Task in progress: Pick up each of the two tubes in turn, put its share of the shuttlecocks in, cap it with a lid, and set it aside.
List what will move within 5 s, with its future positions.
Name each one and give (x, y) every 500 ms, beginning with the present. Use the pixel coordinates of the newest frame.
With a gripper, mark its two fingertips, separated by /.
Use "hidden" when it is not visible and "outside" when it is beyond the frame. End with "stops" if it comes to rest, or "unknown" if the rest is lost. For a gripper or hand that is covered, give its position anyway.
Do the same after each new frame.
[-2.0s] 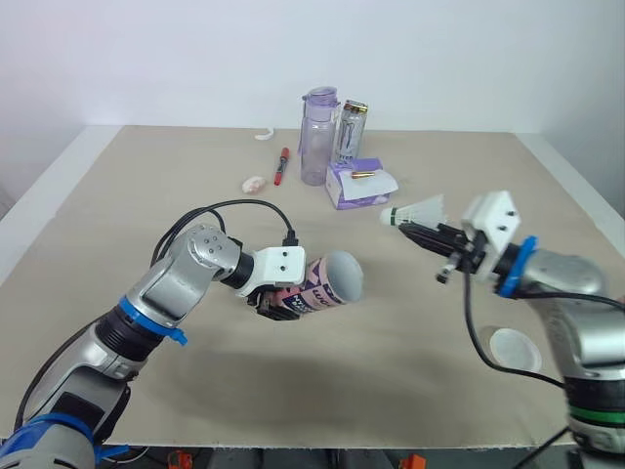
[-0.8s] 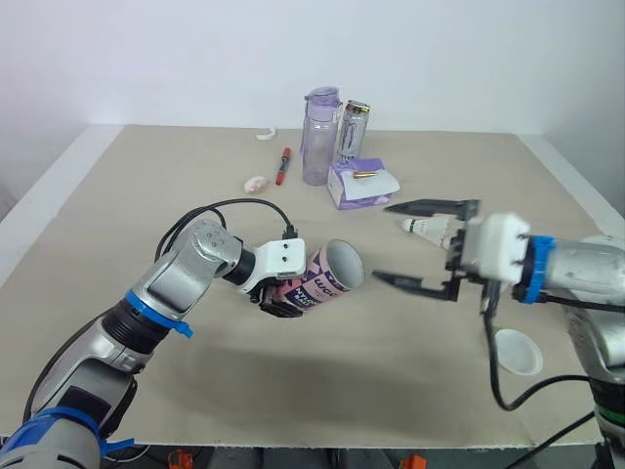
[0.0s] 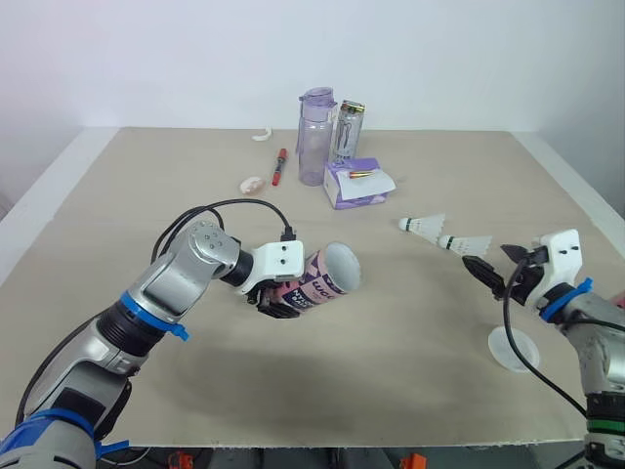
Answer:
white shuttlecock: (467, 246) (467, 246) (466, 244) (405, 238) hidden hidden hidden hidden hidden hidden hidden
white shuttlecock: (424, 228) (424, 228) (424, 228) (424, 228) (424, 228) (424, 228) (423, 227) (420, 226) (418, 225) (426, 206) (392, 228)
right gripper: (462, 257)/(500, 245) (444, 249)/(482, 242) (452, 246)/(459, 244) (395, 253)/(407, 244) (386, 247)/(405, 234) (408, 232)/(435, 216) (419, 223)/(447, 208) (412, 224)/(430, 214) (404, 225)/(414, 220) (408, 214)/(414, 210) (378, 246)/(392, 236)

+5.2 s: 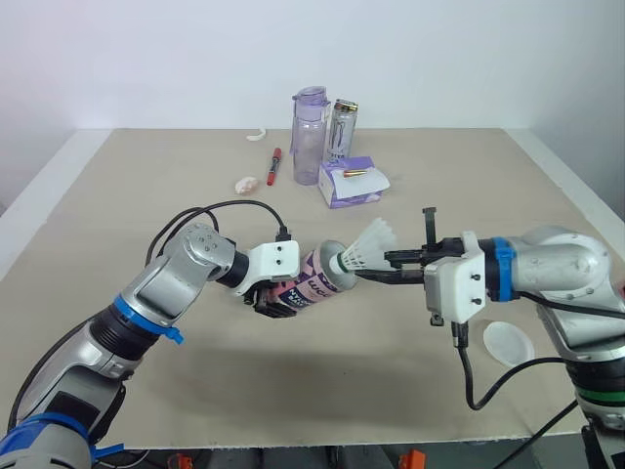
pink shuttlecock tube: (311, 279) (312, 279) (314, 279) (315, 278) (315, 277) (315, 276) (333, 280) (350, 290) (349, 298) (349, 301) (349, 304)
white shuttlecock: (366, 251) (355, 257) (345, 263) (336, 267) (334, 266) (332, 264) (342, 267) (353, 276) (353, 285) (353, 287) (353, 290)
white round lid: (509, 345) (511, 346) (512, 346) (514, 347) (516, 350) (518, 352) (525, 356) (531, 359) (528, 357) (520, 353) (512, 349)
left gripper: (297, 314)/(292, 278) (298, 314)/(293, 278) (299, 314)/(294, 278) (300, 313)/(295, 277) (303, 312)/(298, 276) (305, 311)/(301, 275) (334, 319)/(328, 281) (363, 332)/(353, 291) (361, 339)/(352, 298) (360, 343)/(352, 302) (359, 347)/(351, 305)
right gripper: (355, 273)/(375, 258) (351, 270)/(363, 254) (348, 267)/(352, 251) (350, 264)/(348, 248) (374, 257)/(373, 245) (398, 251)/(399, 242) (438, 270)/(439, 264) (490, 308)/(492, 295) (518, 331)/(521, 310) (511, 330)/(513, 315) (503, 329)/(505, 319)

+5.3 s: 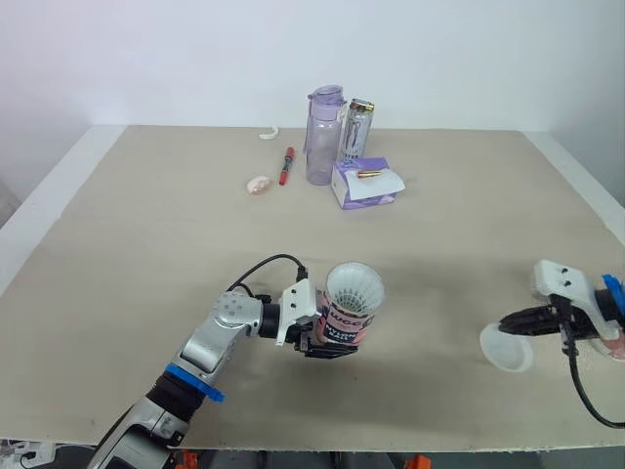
pink shuttlecock tube: (349, 306) (353, 293) (355, 292) (355, 292) (355, 293) (353, 290) (351, 289) (347, 289) (344, 286) (335, 286) (333, 290)
white shuttlecock: (353, 292) (356, 279) hidden hidden hidden hidden hidden hidden hidden hidden hidden
white round lid: (507, 347) (384, 259) (368, 268) (367, 272) (364, 274) (361, 270) (359, 269) (355, 268) (351, 265) (340, 262) (338, 265)
left gripper: (358, 349)/(351, 307) (360, 335)/(353, 295) (360, 335)/(353, 295) (360, 335)/(353, 295) (360, 335)/(353, 295) (358, 333)/(351, 293) (356, 331)/(349, 291) (353, 330)/(345, 290) (349, 328)/(341, 286) (332, 331)/(325, 284) (306, 334)/(299, 287)
right gripper: (498, 328)/(500, 321) (371, 234)/(369, 226) (355, 245)/(353, 238) (352, 251)/(350, 245) (347, 258)/(344, 252) (370, 237)/(359, 201) (353, 274)/(352, 268) (359, 265)/(358, 259) (397, 250)/(398, 237) (383, 335)/(392, 295) (333, 331)/(349, 290)

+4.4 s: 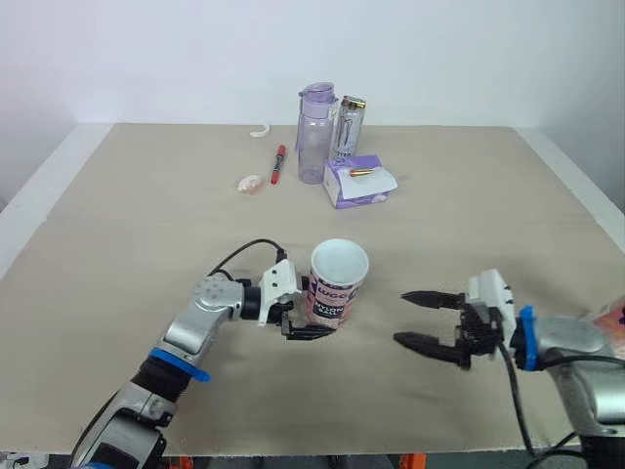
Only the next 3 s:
pink shuttlecock tube: (335, 285) (334, 289) (328, 289) (321, 286) (331, 281) (415, 272) (498, 262)
white round lid: (340, 261) (338, 264) (332, 264) (323, 262) (334, 257) (429, 245) (523, 232)
left gripper: (337, 330)/(330, 283) (311, 334)/(304, 286) (300, 336)/(293, 288) (299, 338)/(291, 289) (299, 339)/(290, 290) (303, 339)/(295, 289) (308, 338)/(300, 288)
right gripper: (393, 336)/(400, 296) (343, 332)/(358, 291) (314, 328)/(332, 288) (300, 324)/(317, 285) (303, 317)/(323, 280) (378, 297)/(408, 270) (454, 276)/(493, 259)

